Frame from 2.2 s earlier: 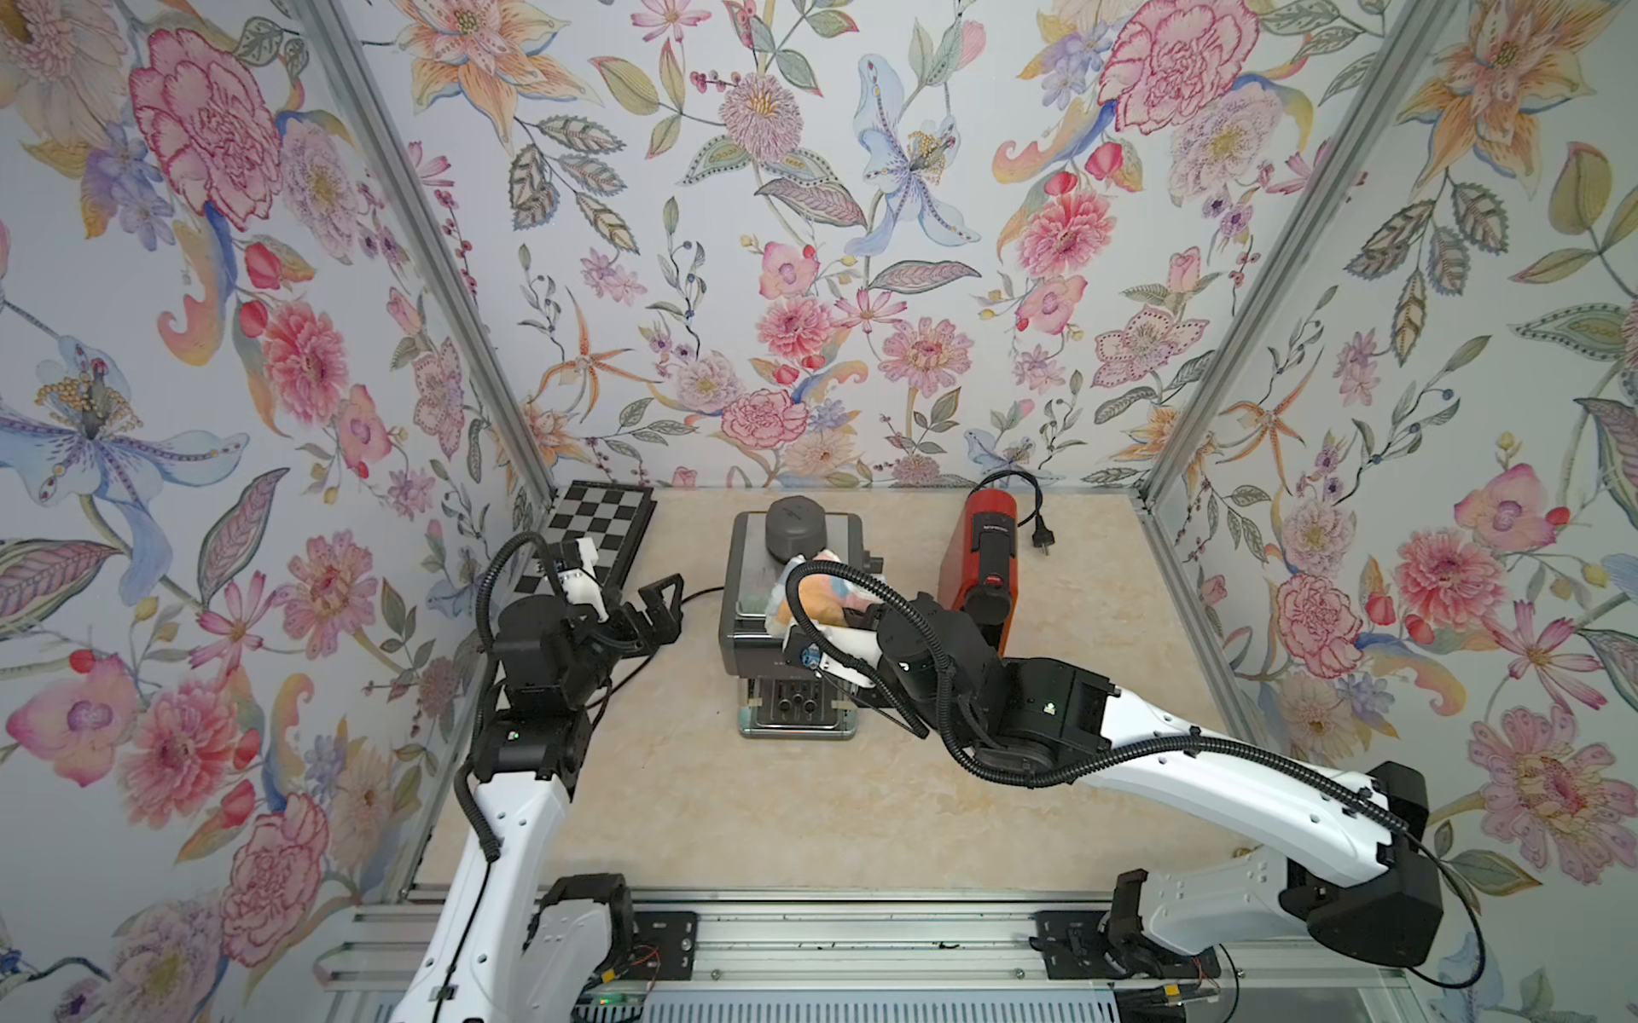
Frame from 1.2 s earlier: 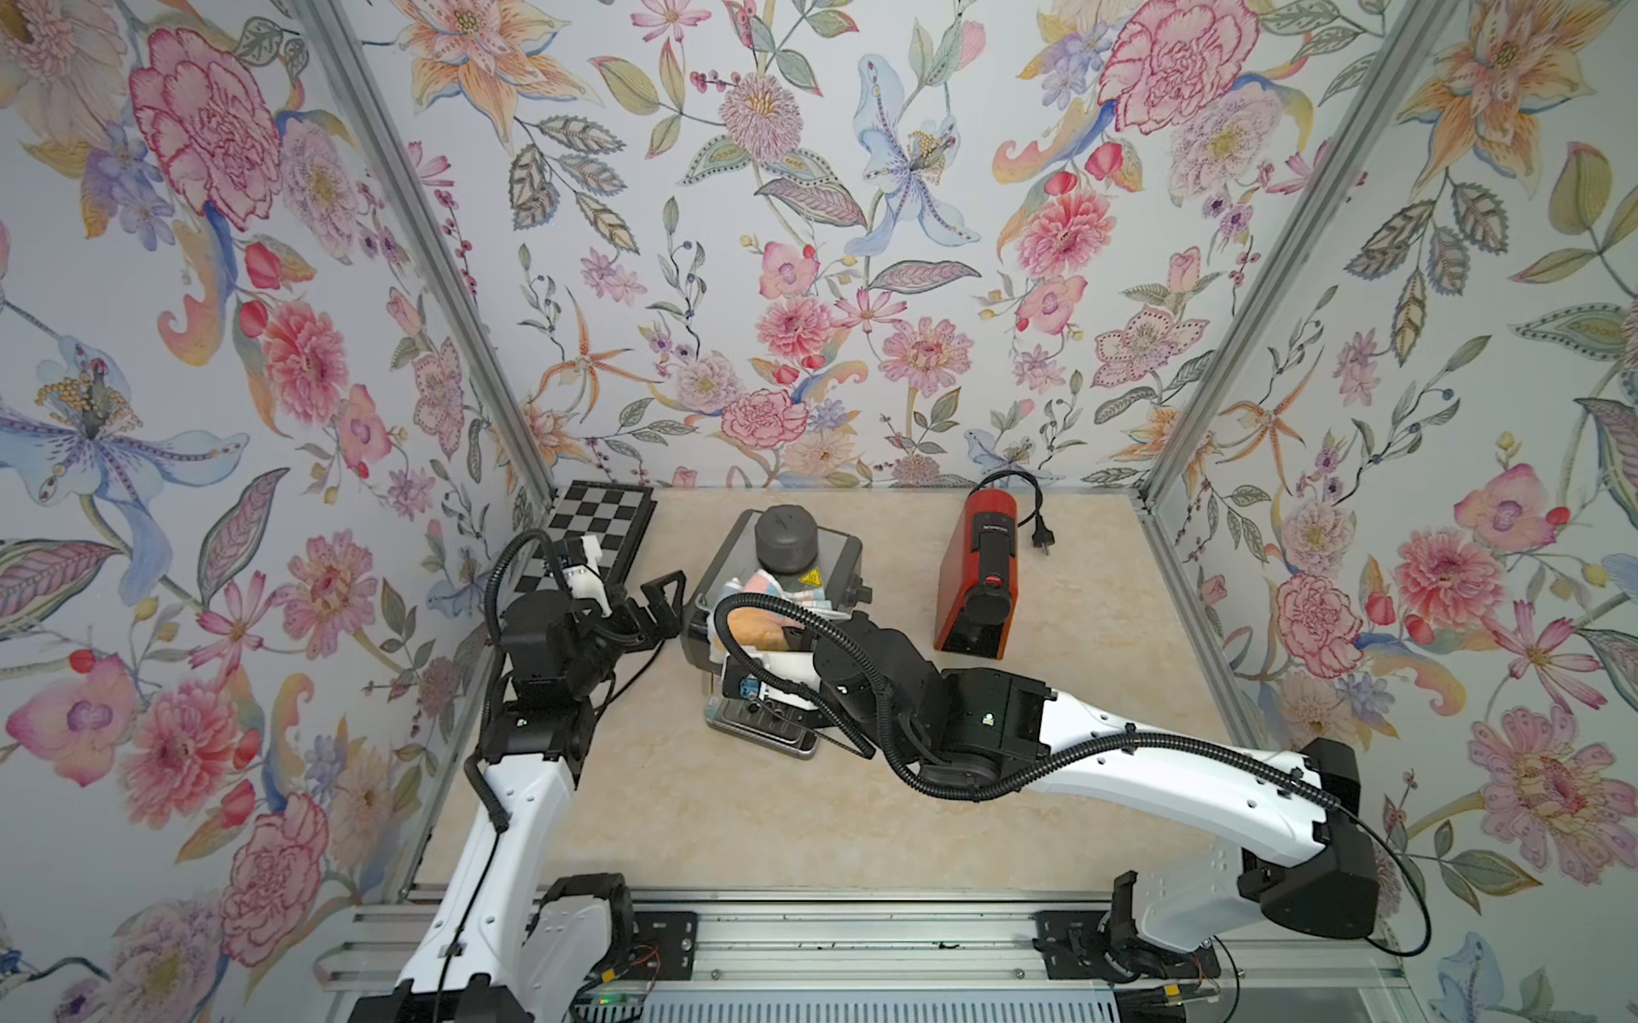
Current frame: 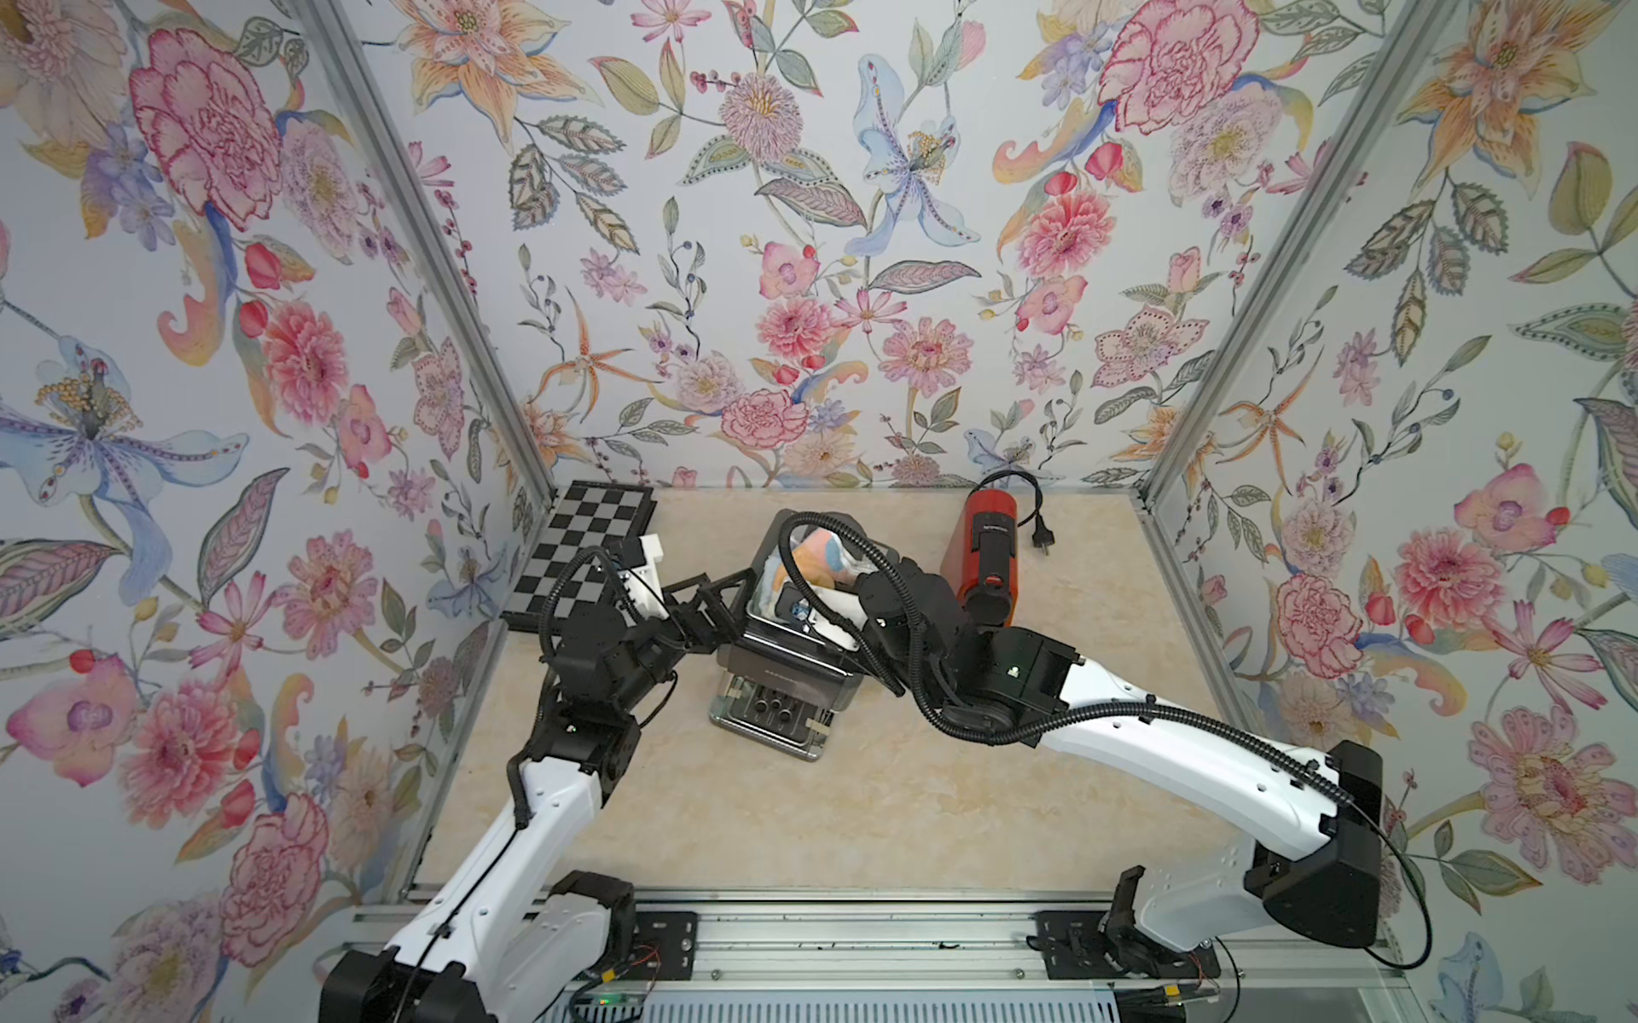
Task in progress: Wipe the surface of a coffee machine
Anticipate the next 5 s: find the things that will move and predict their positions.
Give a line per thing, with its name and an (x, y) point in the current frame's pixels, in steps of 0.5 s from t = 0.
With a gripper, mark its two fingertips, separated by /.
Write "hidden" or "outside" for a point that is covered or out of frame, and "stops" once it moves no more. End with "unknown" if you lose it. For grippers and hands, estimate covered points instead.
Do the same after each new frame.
pastel striped cloth: (822, 560) (878, 552) (901, 550) (882, 532) (860, 506) (837, 543) (740, 655) (747, 670) (721, 702) (815, 690) (795, 712)
right gripper: (829, 581)/(845, 568) (880, 565)/(896, 552) (904, 568)/(916, 555) (886, 553)/(899, 542) (868, 529)/(880, 519) (845, 566)/(858, 555) (750, 672)/(762, 659) (763, 687)/(776, 675) (739, 715)/(752, 702) (833, 702)/(846, 690) (808, 727)/(820, 712)

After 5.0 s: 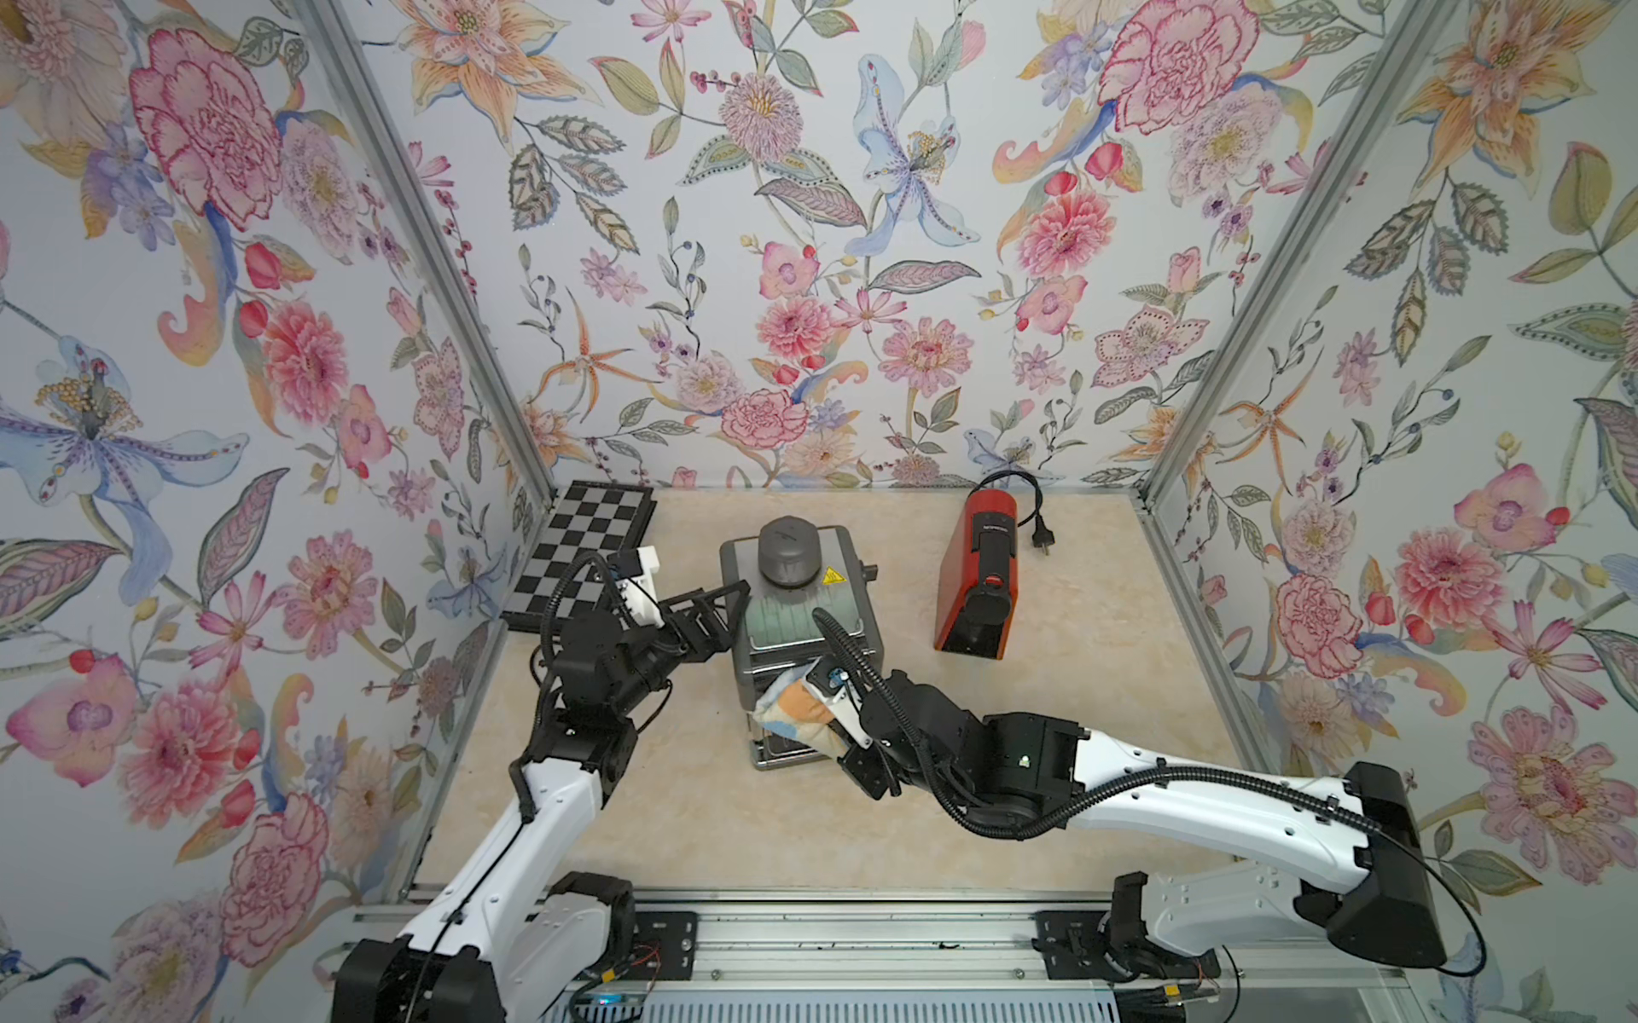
pastel striped cloth: (799, 711) (752, 721) (788, 720) (800, 724) (840, 747) (832, 731) (832, 731) (839, 726) (814, 724) (797, 720) (793, 723)
right gripper: (811, 726)/(824, 711) (770, 731)/(782, 718) (802, 731)/(815, 717) (816, 736)/(828, 720) (849, 764)/(863, 751) (837, 742)/(854, 730) (829, 737)/(850, 726) (837, 719)/(852, 711) (819, 714)/(832, 703) (807, 714)/(821, 704) (803, 716)/(818, 706)

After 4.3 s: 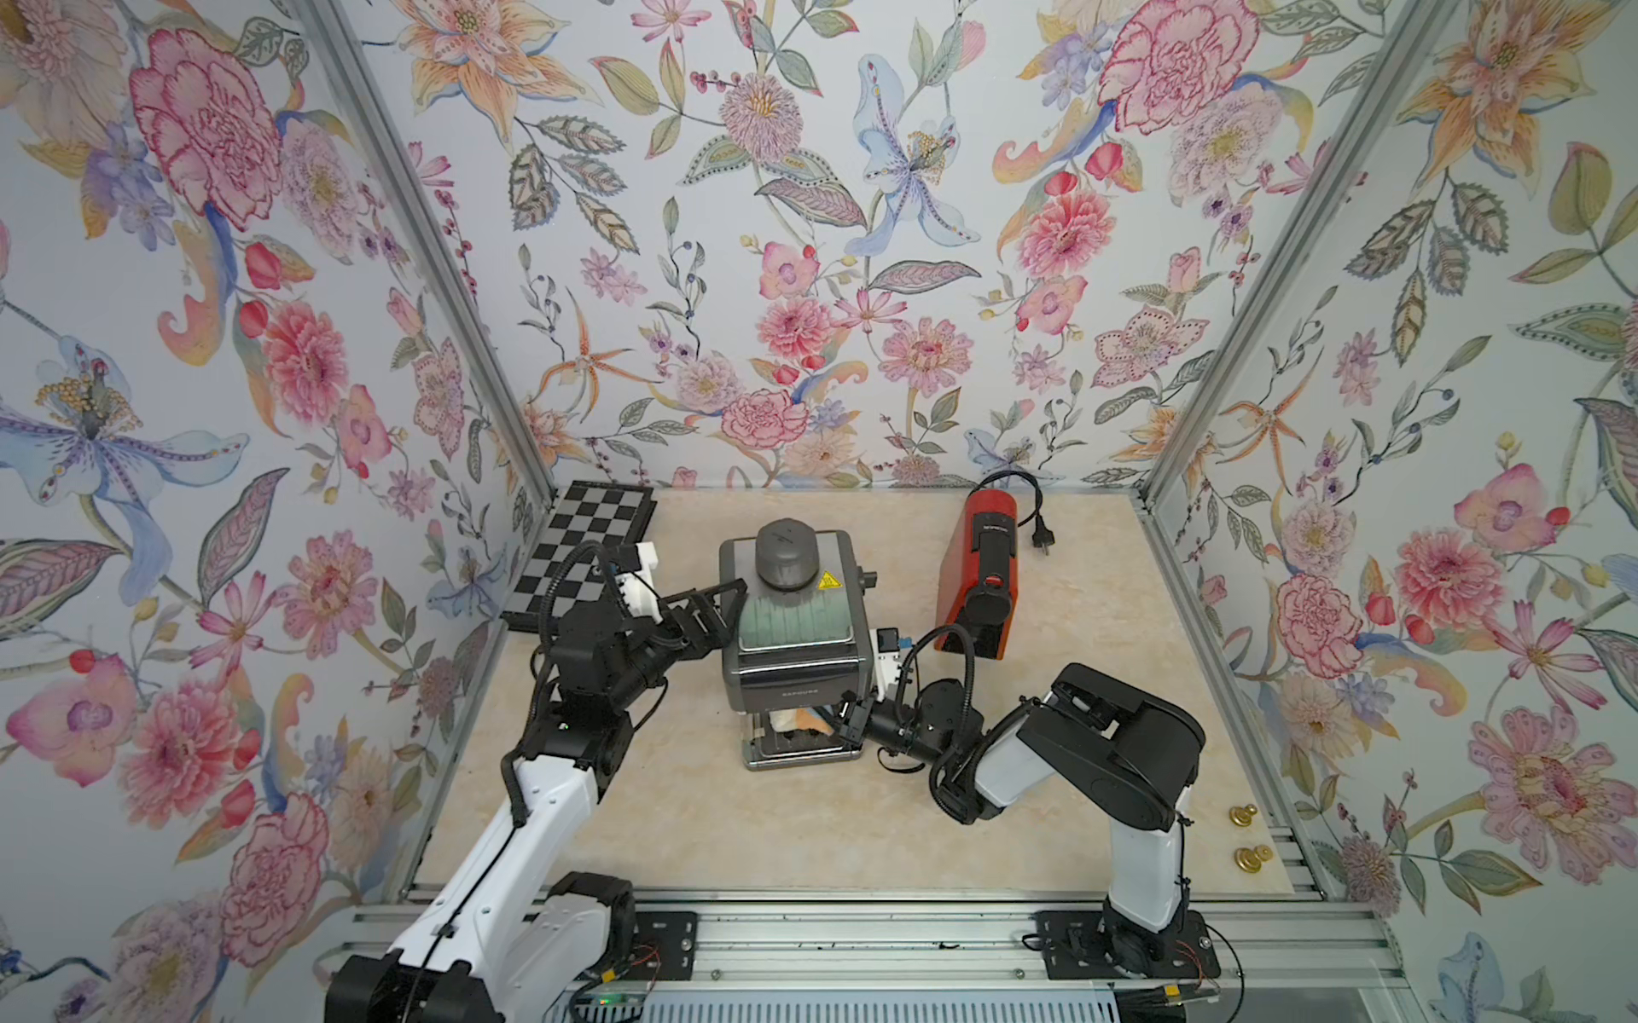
pastel striped cloth: (799, 719) (794, 722) (790, 725) (786, 729) (792, 726) (799, 724) (837, 729) (799, 740) (786, 743) stops
right gripper: (809, 714)/(822, 703) (805, 715)/(819, 705) (800, 717)/(816, 707) (796, 719)/(814, 708) (801, 716)/(818, 706) (806, 714)/(822, 703) (837, 725)/(854, 717) (803, 747)/(821, 738) (792, 756)/(810, 747) stops

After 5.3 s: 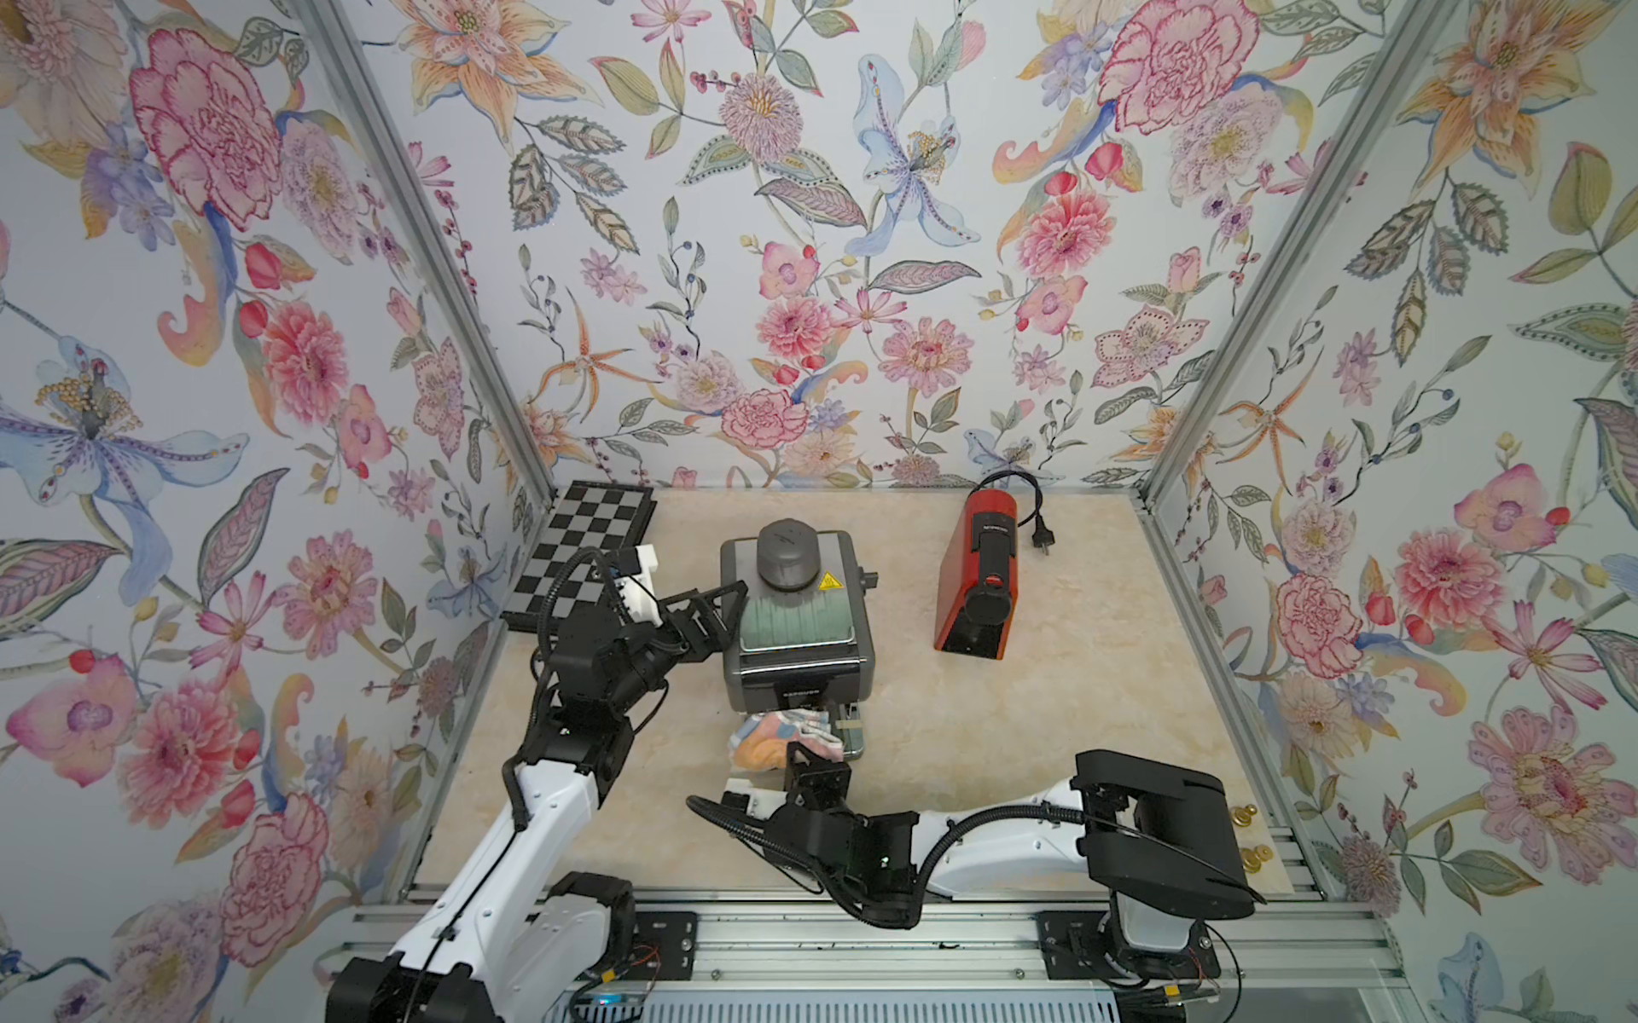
pastel striped cloth: (781, 744) (785, 734) (790, 717) (788, 711) (799, 716) (799, 735) (799, 754) (803, 763) (823, 730) (843, 700) (860, 681)
left gripper: (745, 583)/(732, 639) (745, 583)/(732, 639) (744, 583)/(732, 639) (740, 583)/(729, 639) (740, 583)/(729, 639) (741, 570)/(728, 626) (741, 558)/(728, 612) (742, 542)/(726, 595) (741, 518)/(724, 563) (739, 500)/(722, 539) (737, 509)/(722, 548)
right gripper: (791, 744)/(806, 744) (793, 729)/(810, 729) (801, 710)/(820, 710) (791, 703)/(811, 703) (814, 708)/(832, 708) (810, 733)/(827, 733) (807, 758)/(823, 758) (807, 772)/(823, 771) (827, 747)/(845, 736) (846, 722)/(866, 705) (863, 702)/(880, 685)

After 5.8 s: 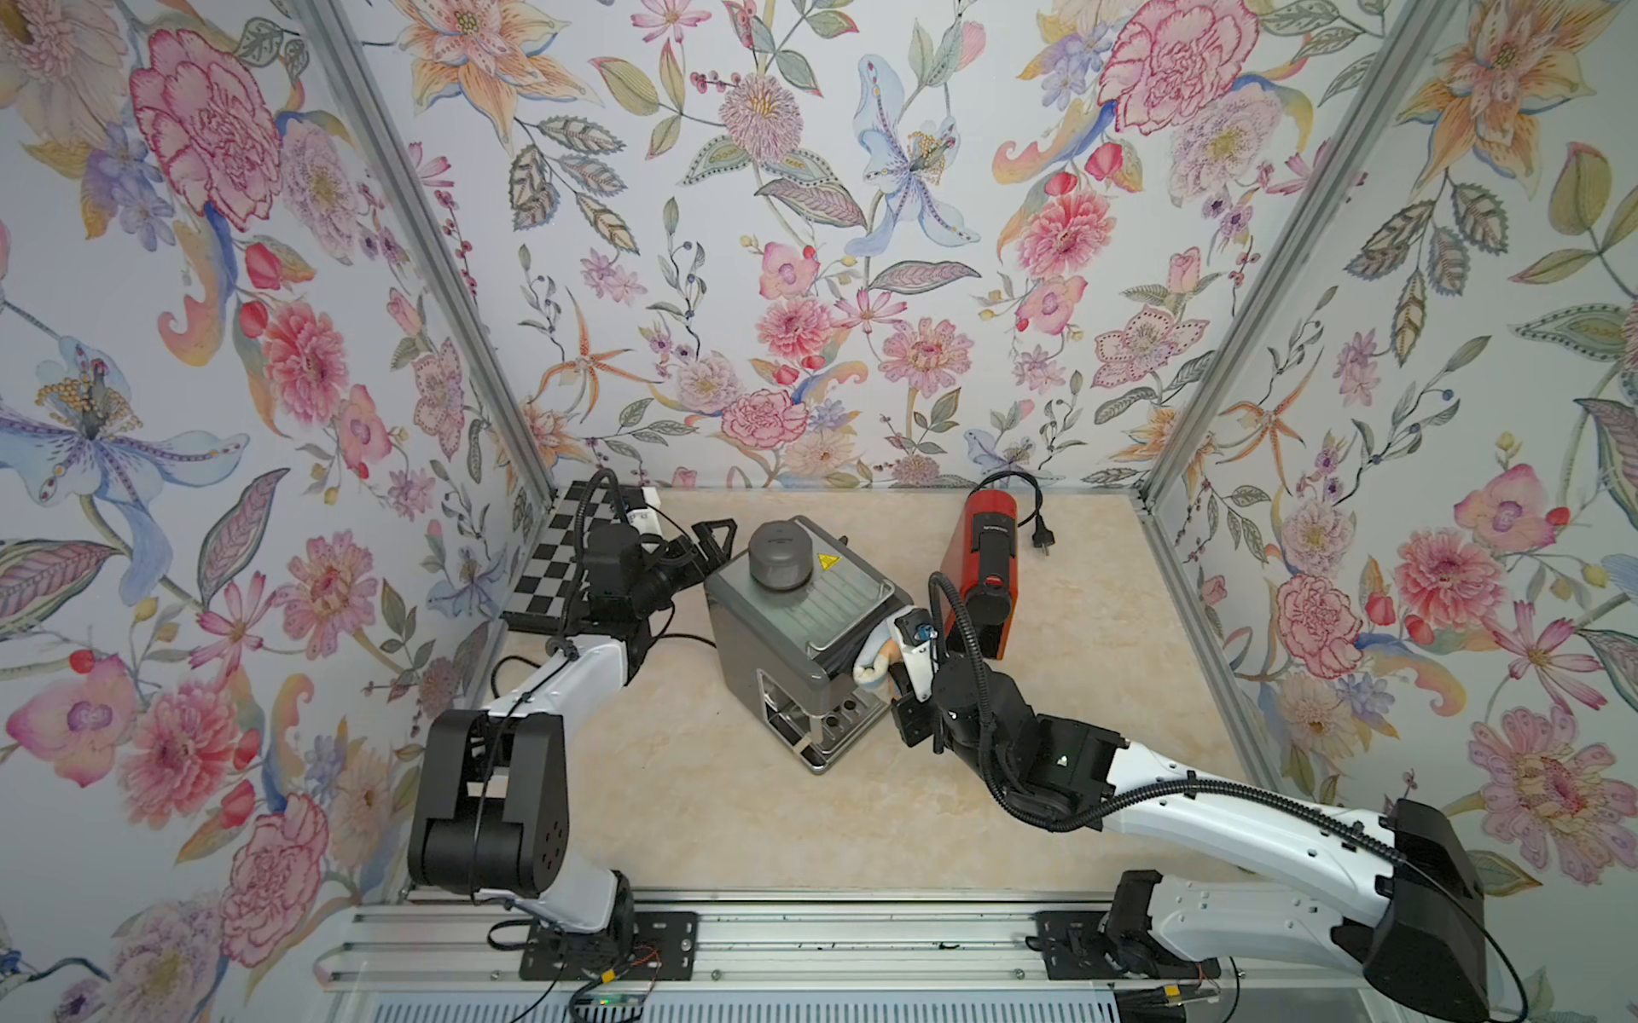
pastel striped cloth: (888, 652) (901, 629) (909, 624) (912, 601) (915, 579) (927, 551) (910, 561) (829, 639) (780, 693) (781, 694) (786, 675)
silver coffee machine: (806, 637) (806, 629) (809, 627) (813, 620) (817, 613) (825, 611) stops
left gripper: (734, 522)/(722, 563) (750, 517)/(740, 568) (750, 522)/(742, 570) (750, 524)/(741, 574) (750, 526)/(740, 578) (757, 532)/(746, 586) (765, 543)/(752, 596) (757, 552)/(744, 604) (741, 557)/(727, 609) (724, 555)/(709, 609) (725, 555)/(709, 612)
right gripper: (891, 670)/(904, 655) (898, 650)/(911, 634) (906, 642)/(919, 629) (909, 618)/(920, 605) (912, 595)/(921, 580) (926, 569)/(937, 555) (914, 582)/(929, 569) (837, 656)/(852, 642) (790, 707)/(805, 692) (794, 708)/(810, 692) (797, 692)/(813, 677)

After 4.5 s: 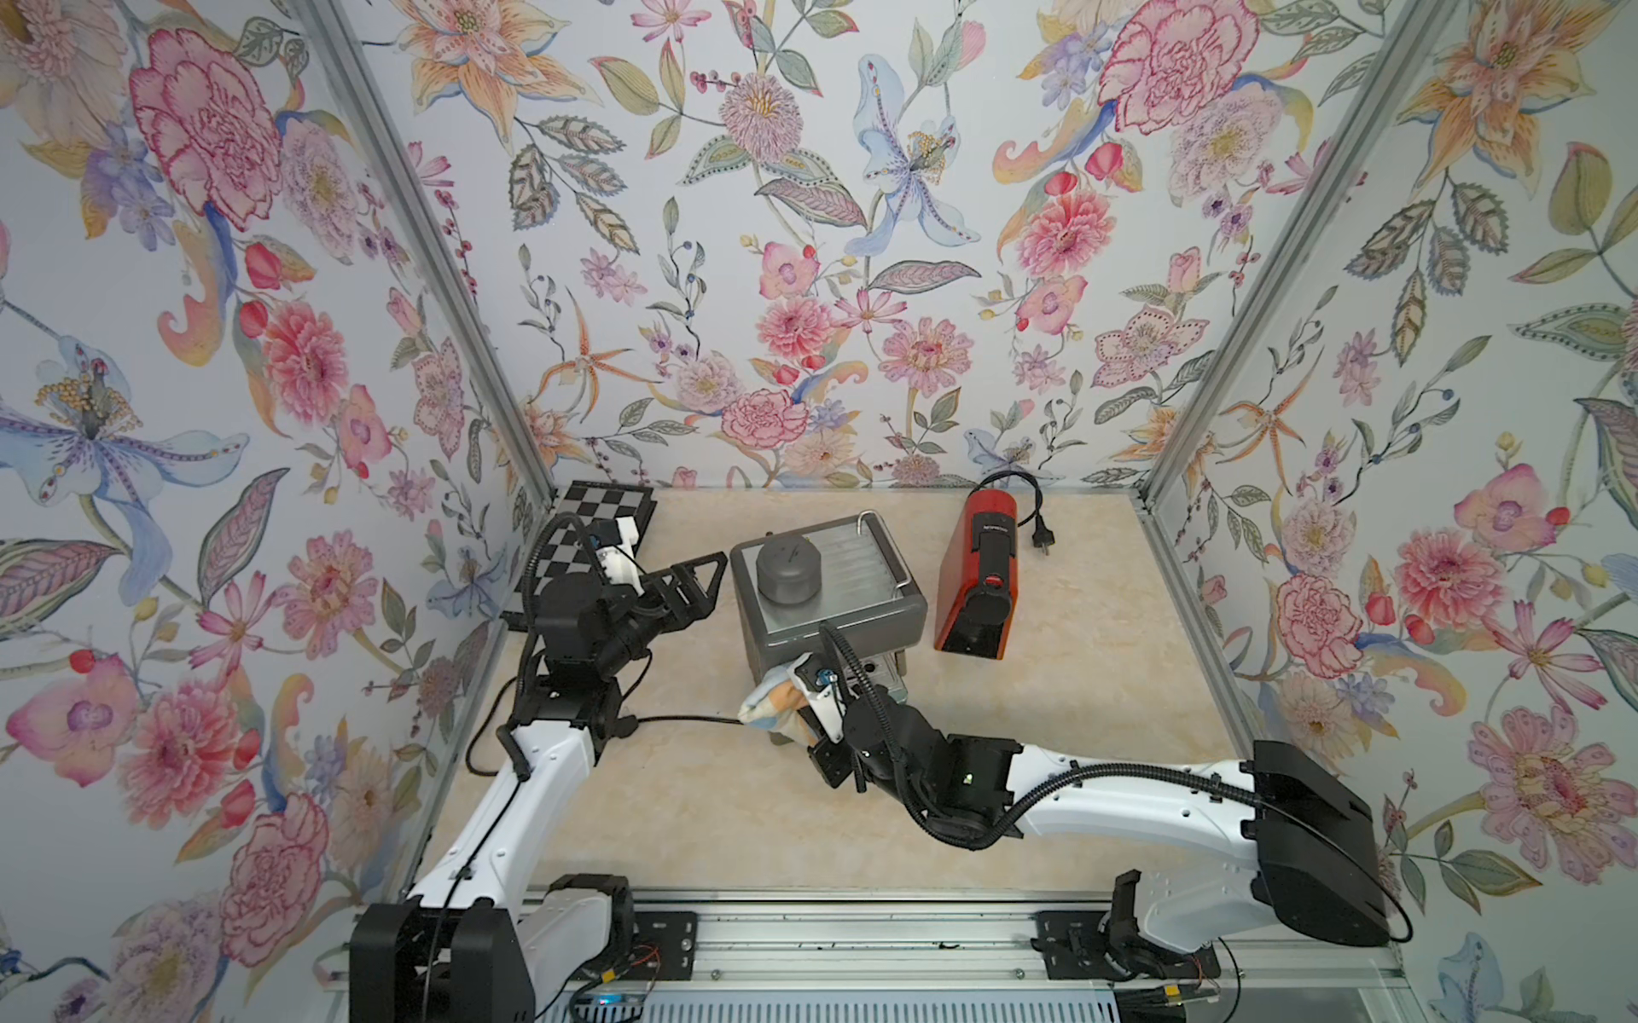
pastel striped cloth: (781, 698) (786, 672) (780, 709) (781, 733) (821, 721) (867, 705) (807, 730) (783, 712) (837, 663) (891, 614) (909, 603)
left gripper: (724, 555)/(709, 609) (725, 555)/(709, 612) (726, 557)/(709, 613) (727, 558)/(709, 614) (726, 557)/(709, 613) (724, 555)/(709, 611) (724, 552)/(709, 609) (725, 553)/(709, 609) (727, 556)/(710, 612) (729, 559)/(711, 615) (739, 515)/(719, 563)
right gripper: (793, 711)/(809, 696) (798, 690)/(814, 674) (788, 725)/(806, 710) (787, 745)/(806, 731) (822, 728)/(840, 715) (862, 716)/(880, 703) (804, 748)/(825, 735) (782, 730)/(803, 715) (836, 679)/(855, 665) (889, 628)/(907, 614) (908, 614)/(926, 601)

